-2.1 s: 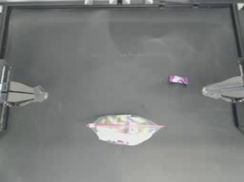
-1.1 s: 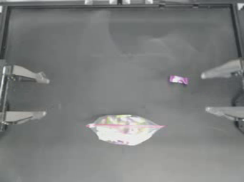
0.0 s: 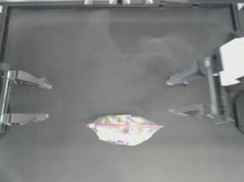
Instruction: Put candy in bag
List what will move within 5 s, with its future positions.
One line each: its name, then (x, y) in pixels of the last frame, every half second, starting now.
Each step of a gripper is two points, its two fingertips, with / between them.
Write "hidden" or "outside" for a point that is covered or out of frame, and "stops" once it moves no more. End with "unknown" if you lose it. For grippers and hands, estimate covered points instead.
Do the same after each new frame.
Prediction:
right gripper: (167, 82)/(169, 111) (144, 87)/(146, 115) (118, 98)/(120, 126) (107, 102)/(110, 129) (97, 107)/(99, 132) (92, 111)/(94, 133) (90, 115)/(92, 134) (89, 119)/(91, 133) (89, 121)/(90, 131) (90, 124)/(91, 128) (90, 125)/(91, 127)

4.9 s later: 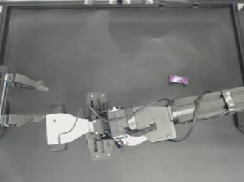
left gripper: (48, 90)/(45, 117) (48, 90)/(45, 117) (49, 90)/(46, 117) (50, 92)/(47, 118) (55, 97)/(52, 122) (68, 104)/(65, 129) (79, 106)/(76, 130) (89, 109)/(86, 131) (94, 111)/(92, 131) (96, 114)/(94, 129) (98, 116)/(97, 128)
right gripper: (90, 125)/(91, 127) (90, 124)/(91, 127) (92, 124)/(93, 126) (94, 123)/(95, 125) (97, 122)/(97, 124) (99, 121)/(99, 123) stops

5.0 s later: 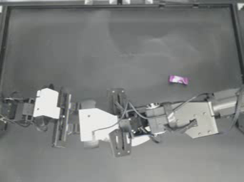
left gripper: (98, 116)/(96, 128) (98, 118)/(97, 127) (98, 122)/(97, 124) stops
right gripper: (99, 122)/(100, 124) (99, 122)/(100, 124) (100, 122)/(100, 125) (101, 122)/(102, 125) (106, 121)/(106, 124) (113, 120)/(113, 123) (122, 121)/(122, 123) (135, 123)/(135, 125) (144, 126)/(144, 128) (155, 129)/(155, 131) (164, 130)/(164, 132)

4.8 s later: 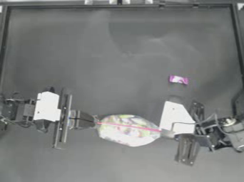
clear zip bag with pink seal: (128, 130) (129, 131) (130, 131) (130, 130) (128, 123) (126, 109) (124, 103) (124, 102) (123, 105) (123, 107) (122, 108)
left gripper: (98, 122)/(98, 124) (99, 122)/(98, 124) (99, 122)/(99, 124) (99, 121)/(98, 123) (97, 114)/(96, 117) (98, 104)/(98, 106) (98, 96)/(98, 98) (99, 95)/(99, 98) (100, 98)/(100, 100) (101, 99)/(101, 102) (101, 101)/(101, 103)
right gripper: (162, 130)/(162, 132) (166, 130)/(166, 132) (169, 130)/(168, 132) (168, 126)/(168, 128) (164, 120)/(163, 122) (158, 105)/(158, 107) (155, 100)/(155, 102) (154, 99)/(154, 102) (152, 102)/(152, 104) (150, 104)/(150, 106) (149, 104)/(149, 107)

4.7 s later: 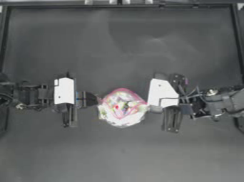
left gripper: (102, 100)/(102, 102) (101, 101)/(101, 103) (101, 102)/(101, 104) (100, 103)/(100, 105) (100, 103)/(100, 106) (101, 104)/(101, 106) (101, 104)/(101, 107) (101, 104)/(101, 107) (102, 104)/(102, 107) (104, 105)/(104, 107) (105, 105)/(105, 107)
right gripper: (149, 104)/(149, 106) (149, 104)/(149, 107) (148, 104)/(148, 107) (150, 99)/(149, 106) (154, 89)/(151, 104) (157, 80)/(153, 103) (167, 73)/(162, 99) (182, 69)/(177, 94) (192, 65)/(186, 89) (198, 61)/(191, 83) (195, 61)/(188, 82)

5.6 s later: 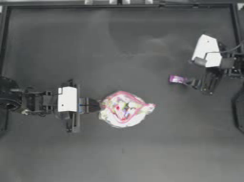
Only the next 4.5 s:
purple wrapped candy: (178, 80) (178, 80) (178, 80) (178, 80) (177, 79) (177, 78) (177, 74) (164, 79) (136, 97) (125, 108)
right gripper: (188, 63)/(182, 82) (179, 68)/(174, 85) (175, 71)/(171, 85) (175, 74)/(172, 85) (174, 76)/(172, 83) (174, 76)/(173, 81) (175, 72)/(174, 77) (163, 77)/(162, 82) (135, 95)/(134, 99) (123, 105)/(124, 110)

